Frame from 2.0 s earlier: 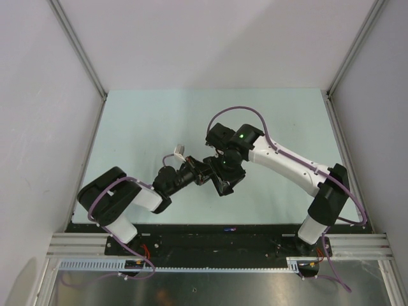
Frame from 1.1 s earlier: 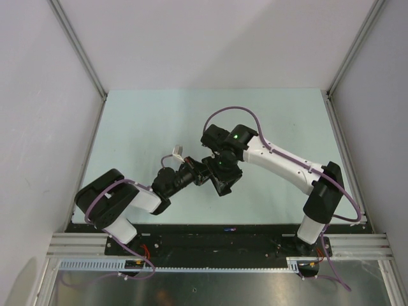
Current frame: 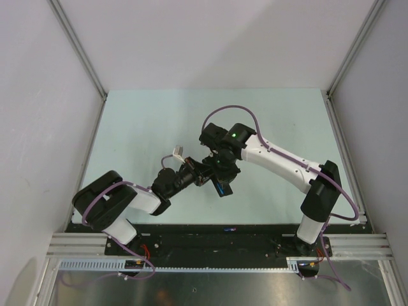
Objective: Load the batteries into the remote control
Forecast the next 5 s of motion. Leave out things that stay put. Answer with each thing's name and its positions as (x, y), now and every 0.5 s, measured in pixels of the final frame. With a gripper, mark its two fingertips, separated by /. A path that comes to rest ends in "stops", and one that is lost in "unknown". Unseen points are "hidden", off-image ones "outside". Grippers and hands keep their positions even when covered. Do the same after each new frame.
black remote control: (217, 177) (217, 177) (216, 177) (212, 177) (201, 184) (191, 182) stops
robot's left gripper: (220, 168)/(221, 167) (220, 168)/(220, 168) (221, 168)/(221, 167) (217, 167)/(217, 166) (204, 175)/(204, 175) (195, 169)/(195, 169) stops
robot's right gripper: (223, 187)/(223, 187) (222, 187)/(222, 187) (217, 186)/(217, 186) (220, 168)/(223, 167) (231, 186)/(238, 183) (228, 184)/(236, 182) (223, 196)/(235, 190) (223, 197)/(234, 190) (228, 188)/(229, 187) (227, 187)/(239, 184) (227, 189)/(239, 185)

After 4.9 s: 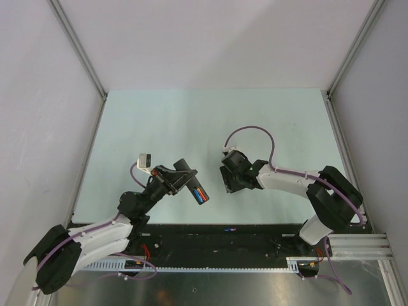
robot's right gripper: (228, 188)/(240, 184) (227, 191)/(236, 187) (228, 200)/(238, 191) (229, 193)/(241, 186) (243, 195)/(243, 195) (243, 192)/(243, 192) (242, 181)/(242, 181) (246, 185)/(246, 185) (240, 189)/(240, 189) (240, 181)/(240, 181) (222, 183)/(237, 180)

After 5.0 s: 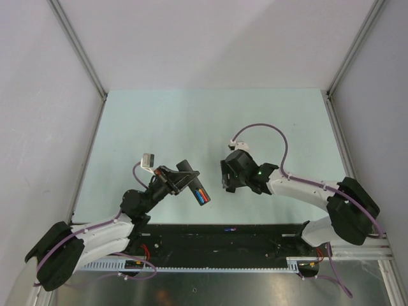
robot's right gripper: (224, 181)/(238, 179) (219, 188)/(235, 186) (219, 189)/(235, 187) (227, 188)/(238, 187) (237, 190)/(244, 190) (231, 185)/(237, 186) (230, 184)/(236, 185) (234, 185)/(242, 185) (234, 186)/(249, 186) (225, 185)/(242, 184) (225, 185)/(242, 184)

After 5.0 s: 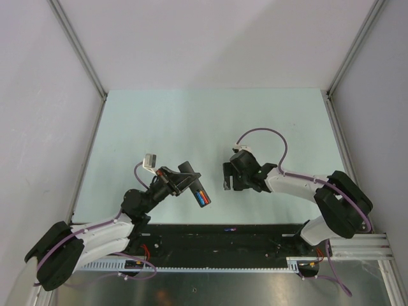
robot's right gripper: (225, 185)/(242, 184) (225, 186)/(242, 184) (236, 183)/(240, 182) (231, 182)/(246, 181) (234, 181)/(249, 181) (235, 183)/(251, 182) (237, 184)/(252, 184) (242, 183)/(252, 183) (248, 183)/(248, 183) (237, 188)/(237, 188) (237, 184)/(244, 186)

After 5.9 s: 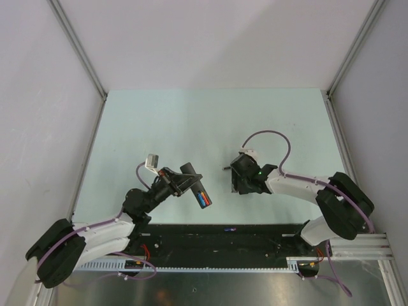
black remote control: (196, 185) (196, 185) (199, 185) (204, 183) (213, 178) (214, 177) stops
black battery cover: hidden hidden hidden hidden (243, 181) (232, 188) (224, 189) stops
robot's left gripper: (201, 175)/(201, 175) (201, 175)/(201, 175) (201, 175)/(201, 175) (209, 172)/(209, 172) (218, 167)/(219, 166) stops
robot's right gripper: (234, 188)/(247, 188) (239, 190)/(250, 189) (240, 190)/(248, 189) (245, 186)/(253, 185) (246, 182)/(254, 180) (234, 192)/(241, 189) (224, 191)/(231, 187) (221, 191)/(229, 188) stops

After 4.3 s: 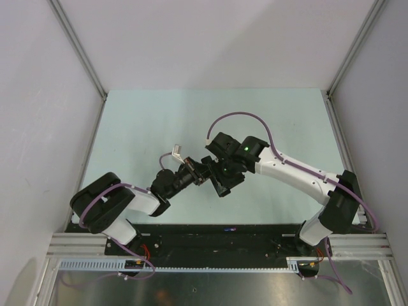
black remote control: (215, 177) (215, 176) (215, 175) (215, 177) (215, 177) (210, 173) (207, 176) (207, 177) (207, 177) (208, 179) (208, 182)
black battery cover: (222, 189) (222, 189) (222, 188) (222, 189) (222, 190) (216, 186) (211, 190) (210, 191) (210, 192) (211, 194) (212, 197)
robot's left gripper: (219, 168)/(220, 167) (219, 167)/(220, 167) (219, 167)/(220, 166) (219, 167)/(220, 166) (219, 167)/(220, 166) (210, 160)/(210, 159) (214, 168)/(214, 167) (214, 169)/(214, 168) (214, 168)/(214, 167) (216, 170)/(216, 169) (216, 173)/(216, 172)
robot's right gripper: (221, 191)/(228, 188) (221, 190)/(228, 186) (221, 189)/(228, 186) (223, 184)/(223, 184) (221, 179)/(226, 177) (227, 173)/(240, 171) (215, 177)/(223, 178) (210, 187)/(214, 187) (208, 190)/(209, 190) (209, 191)/(210, 191) (211, 193)/(211, 193)

